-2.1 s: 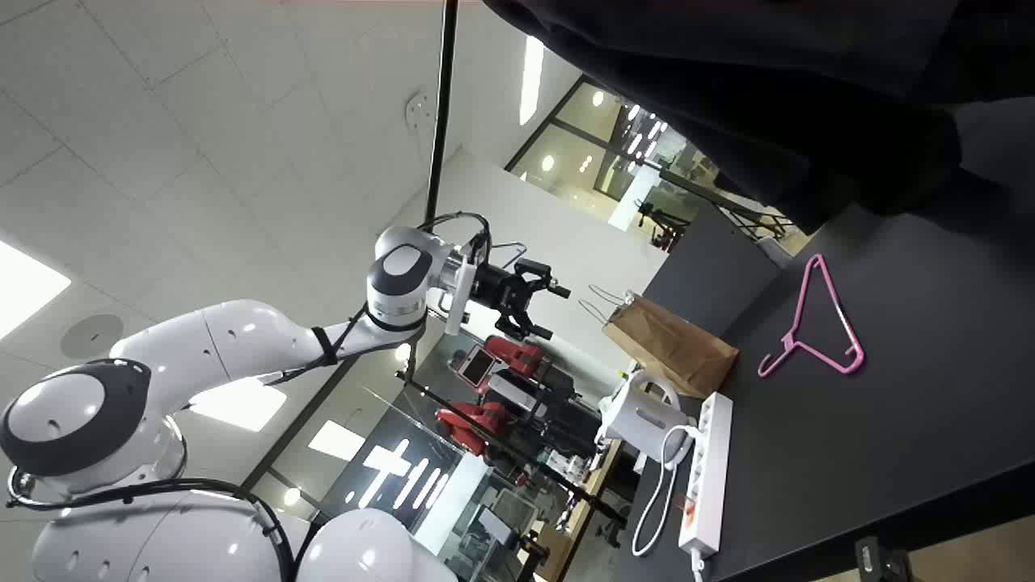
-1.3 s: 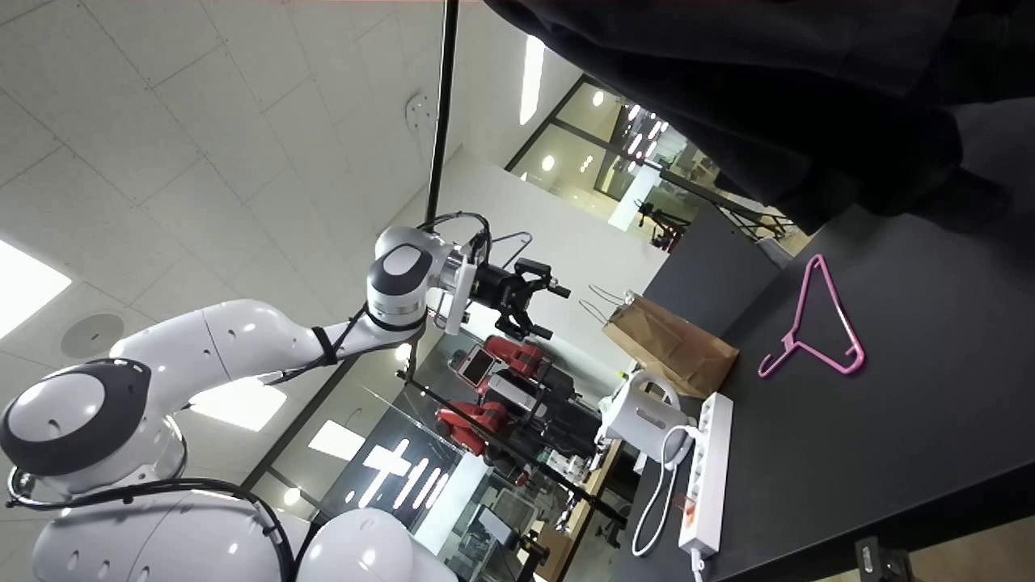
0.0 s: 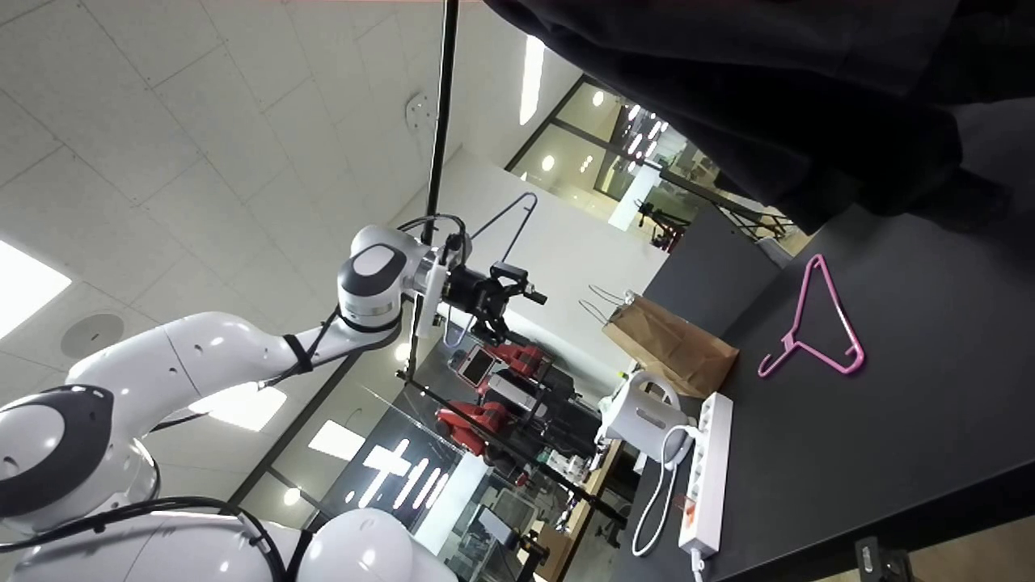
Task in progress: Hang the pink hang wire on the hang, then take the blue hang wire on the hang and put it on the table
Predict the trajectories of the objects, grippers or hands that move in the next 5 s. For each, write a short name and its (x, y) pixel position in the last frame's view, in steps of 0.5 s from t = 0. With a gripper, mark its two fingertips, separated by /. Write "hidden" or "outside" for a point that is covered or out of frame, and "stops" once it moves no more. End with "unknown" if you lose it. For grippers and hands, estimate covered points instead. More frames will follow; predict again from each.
gripper: (546, 301)/(529, 341) (497, 316)/(485, 352) (475, 316)/(470, 343) (475, 310)/(473, 336) (474, 303)/(472, 328) (473, 301)/(472, 326) (473, 301)/(472, 326) (517, 268)/(515, 305) (622, 265)/(607, 306) (653, 273)/(633, 311) (650, 272)/(630, 310)

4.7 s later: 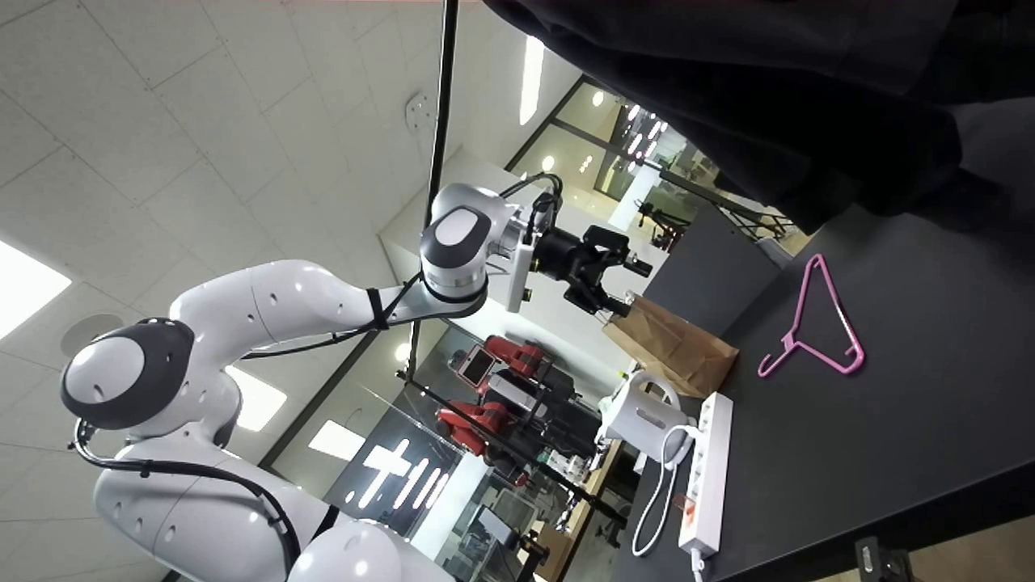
pink hanger: (815, 322) (815, 322) (815, 322) (815, 322) (815, 322) (815, 322) (815, 322) (815, 322) (815, 322) (811, 327) (791, 325)
gripper: (650, 271)/(630, 310) (651, 271)/(631, 310) (691, 255)/(669, 304) (741, 262)/(721, 311) (749, 262)/(729, 311) (751, 266)/(732, 315) (784, 307)/(763, 356) (815, 335)/(791, 383) (828, 348)/(814, 374) (822, 353)/(820, 359) (800, 347)/(798, 351)

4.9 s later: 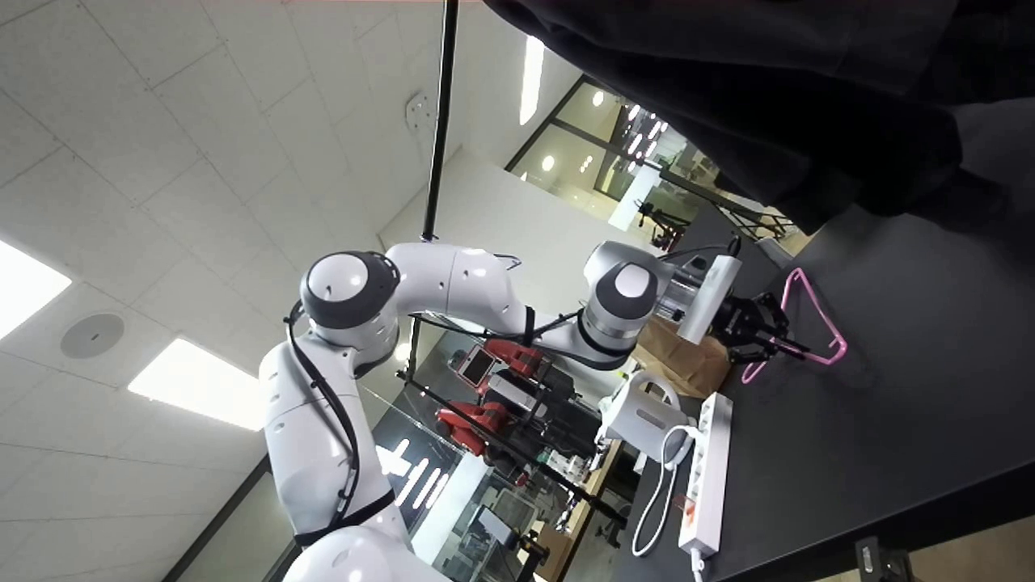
pink hanger: (797, 328) (746, 306) (681, 310) (665, 314) (649, 317) (649, 317) (650, 318) (604, 302) (562, 285) (547, 268) (531, 254)
gripper: (807, 351)/(804, 355) (748, 330)/(745, 334) (674, 334)/(670, 337) (640, 342)/(636, 345) (640, 339)/(636, 342) (641, 339)/(636, 342) (644, 341)/(639, 344) (614, 332)/(609, 335) (552, 302)/(547, 305) (530, 276)/(526, 278) (532, 276)/(527, 279)

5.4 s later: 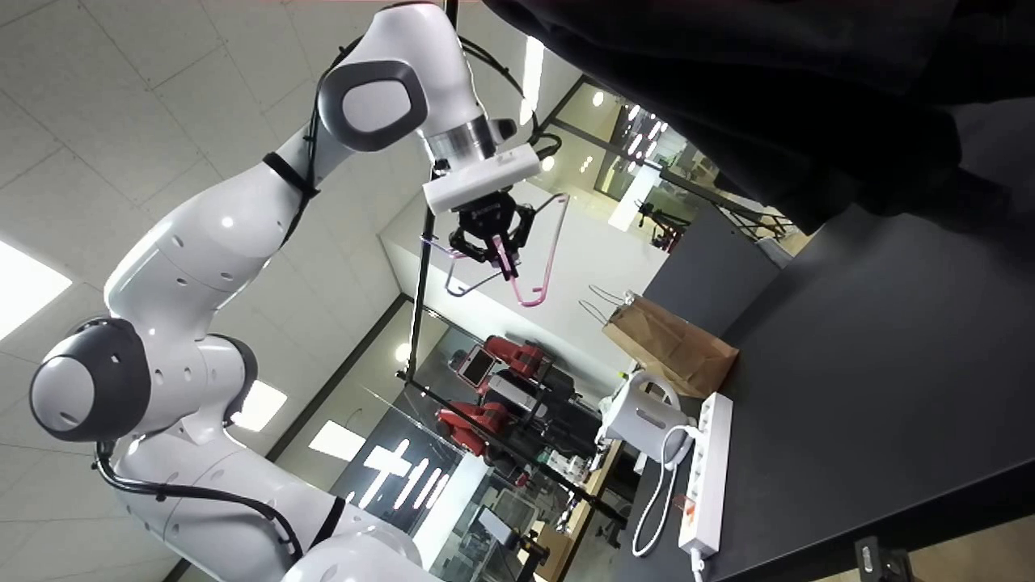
pink hanger: (519, 251) (501, 223) (488, 222) (473, 226) (466, 218) (466, 209) (477, 199) (487, 198) stops
gripper: (516, 275)/(511, 277) (487, 248)/(483, 249) (469, 245)/(464, 245) (449, 251)/(444, 251) (443, 245)/(439, 245) (444, 238)/(440, 238) (456, 230)/(452, 230) (466, 227)/(461, 227) (470, 221)/(445, 221) (463, 210)/(415, 221) (439, 200)/(396, 230)

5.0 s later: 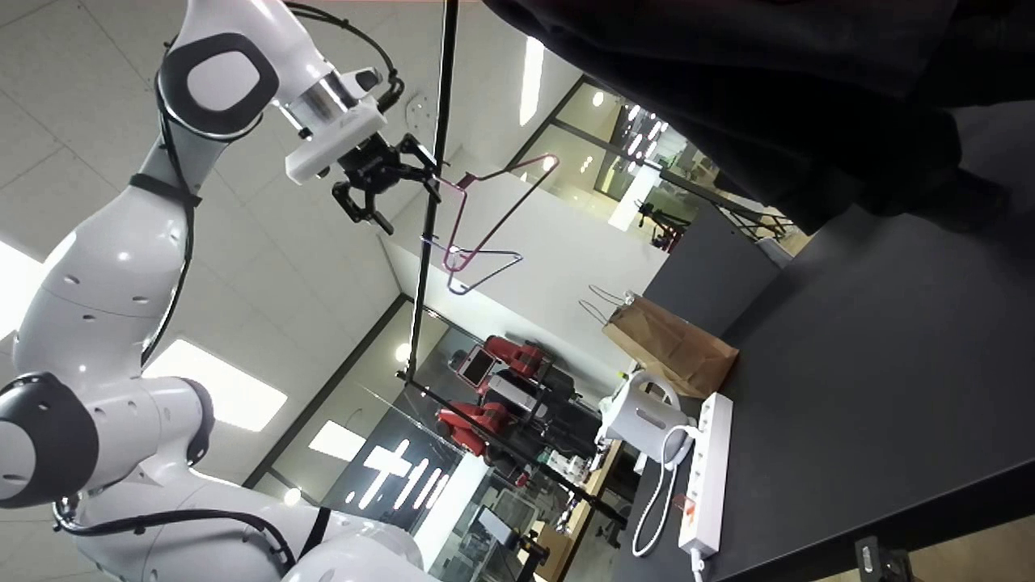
blue-purple hanger: (472, 265) (472, 265) (472, 265) (471, 266) (468, 268) (464, 265) (458, 266) (450, 268) (445, 266) (438, 267) (431, 270)
gripper: (439, 200)/(396, 230) (417, 204)/(390, 246) (434, 232)/(421, 273) (454, 256)/(442, 293) (456, 259)/(451, 277) (458, 261)/(457, 265) (451, 260)/(450, 264) (444, 261)/(443, 265) stops

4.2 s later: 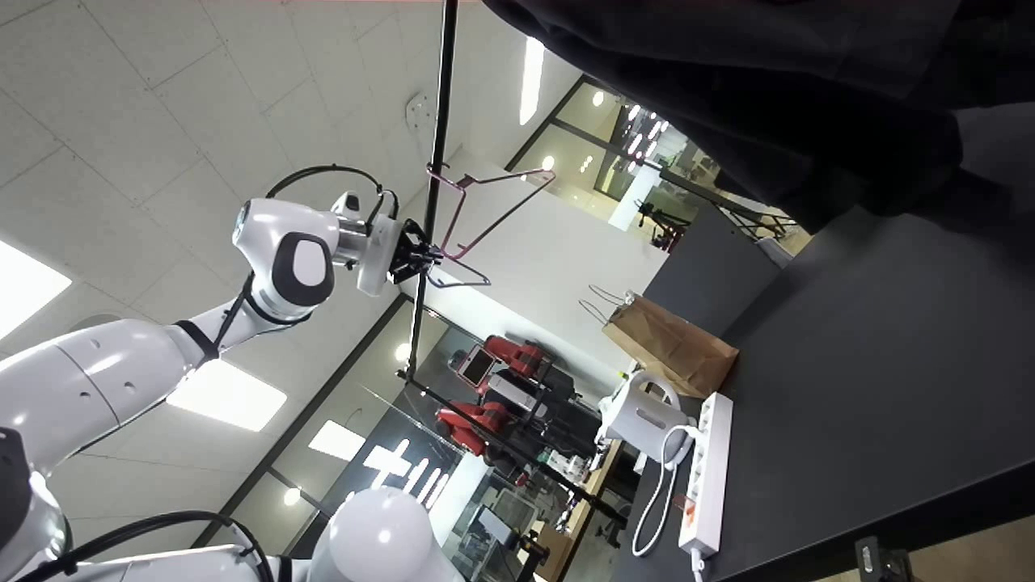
blue-purple hanger: (443, 265) (435, 268) (428, 272) (420, 275) (412, 273) (402, 272) (398, 273) (408, 228) (430, 211) (453, 197) (480, 183)
gripper: (440, 256)/(439, 260) (440, 258)/(439, 262) (433, 258)/(432, 262) (420, 263)/(418, 266) (409, 255)/(407, 258) (395, 248)/(393, 252) (393, 249)/(391, 253) (406, 208)/(403, 212) (412, 208)/(408, 211) (428, 180)/(424, 184) (479, 149)/(475, 155)

